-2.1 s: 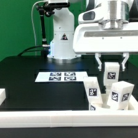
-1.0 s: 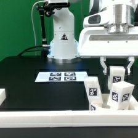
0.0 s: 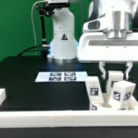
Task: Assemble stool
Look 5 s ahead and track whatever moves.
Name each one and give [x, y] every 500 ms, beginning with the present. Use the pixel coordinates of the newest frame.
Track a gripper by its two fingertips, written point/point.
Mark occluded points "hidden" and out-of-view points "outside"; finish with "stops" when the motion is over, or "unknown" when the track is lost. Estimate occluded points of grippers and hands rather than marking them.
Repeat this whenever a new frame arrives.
gripper: [109, 79]/[122, 80] [106, 79]/[126, 80] [104, 73]/[130, 73] [102, 68]/[128, 68] [99, 71]/[125, 72] [99, 69]/[124, 70] [99, 66]/[125, 66] [100, 66]/[126, 66] [100, 68]/[126, 67] [100, 72]/[125, 72] [106, 75]/[122, 75]

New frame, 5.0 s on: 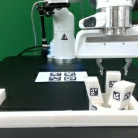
white stool leg: [113, 84] [113, 84] [112, 84] [112, 85] [112, 85] [113, 85] [116, 86] [119, 87] stops
white stool leg: [94, 91] [94, 91] [95, 91] [94, 91] [93, 89] [93, 88] [96, 88] [97, 87] stops
white stool leg: [121, 96] [122, 96] [122, 96] [120, 97] [115, 97] [112, 97] [109, 97] [106, 97] stops
gripper: [106, 75]/[122, 75] [107, 75]/[120, 75] [108, 75]/[120, 76] [109, 75]/[119, 76] [111, 75]/[117, 77] [114, 75]/[116, 77] [119, 76]/[117, 78] [123, 77]/[119, 79] [124, 73]/[119, 76] [121, 73]/[121, 76] [112, 72]/[125, 73]

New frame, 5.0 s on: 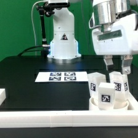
white stool leg: [119, 87] [119, 87] [119, 87] [119, 87] [119, 87] [119, 87] [120, 87] [121, 87] [121, 87] [118, 87] [110, 88]
white stool leg: [97, 87] [97, 87] [97, 87] [97, 87] [97, 87] [97, 87] [97, 87] [97, 87] [97, 86] [97, 86] [92, 85]
white stool leg: [106, 97] [106, 97] [106, 97] [106, 97] [106, 97] [106, 97] [106, 97] [107, 97] [105, 96] [99, 96] [88, 96]
round white stool seat: [109, 105] [109, 105] [109, 105] [109, 105] [109, 105] [109, 105] [109, 105] [109, 104] [107, 104] [105, 103] [97, 103]
gripper: [112, 72]/[125, 73] [107, 72]/[127, 73] [105, 73]/[131, 72] [105, 73]/[130, 72] [109, 73]/[127, 72] [113, 77]/[130, 75] [114, 77]/[131, 75] [114, 81]/[131, 79] [117, 81]/[126, 80] [113, 81]/[124, 80] [104, 82]/[117, 82]

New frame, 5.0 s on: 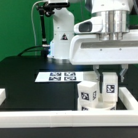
white stool leg: [110, 88] [110, 89] [110, 89] [112, 89] [117, 89] [119, 89] stops
white stool leg: [92, 85] [93, 85] [94, 86] [96, 85] [105, 84] [109, 84] stops
white stool leg: [88, 96] [88, 95] [87, 95] [86, 94] [90, 91] [93, 90] [94, 89] stops
round white stool seat: [97, 103] [97, 104] [97, 104] [98, 104] [104, 103] [107, 103] [108, 102] stops
gripper: [104, 82]/[117, 82] [104, 81]/[117, 82] [104, 82]/[115, 83] [107, 82]/[114, 84] [113, 82]/[117, 84] [119, 81]/[119, 84] [122, 81]/[120, 84] [120, 79]/[117, 84] [118, 75]/[120, 79] [112, 74]/[126, 78] [109, 73]/[130, 75]

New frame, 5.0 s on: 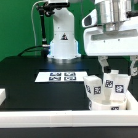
white stool leg: [120, 89] [120, 89] [120, 89] [120, 89] [120, 89] [120, 89] [120, 89] [120, 89] [120, 89] [122, 91] [120, 93]
gripper: [109, 73]/[130, 75] [106, 74]/[133, 74] [111, 74]/outside [111, 73]/[134, 72] [116, 73]/[133, 71] [118, 73]/[135, 70] [117, 73]/[133, 70] [114, 77]/[128, 73] [112, 82]/[126, 78] [113, 81]/[123, 78] [117, 80]/[118, 80]

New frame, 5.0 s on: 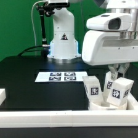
white stool leg: [120, 93] [119, 93] [119, 93] [119, 93] [119, 93] [119, 93] [118, 94] [117, 94] [117, 94] [118, 94] [119, 94]
white stool leg: [93, 90] [93, 90] [93, 90] [93, 90] [93, 90] [93, 90] [94, 91] [95, 92] stops
gripper: [117, 80]/[118, 80] [116, 80]/[117, 80] [106, 80]/[126, 78] [106, 82]/[128, 81] [107, 83]/[127, 81] [111, 82]/[123, 82] [110, 82]/[125, 83] [113, 81]/[127, 84] [114, 81]/[126, 84] [117, 80]/[126, 84] [123, 80]/[126, 84]

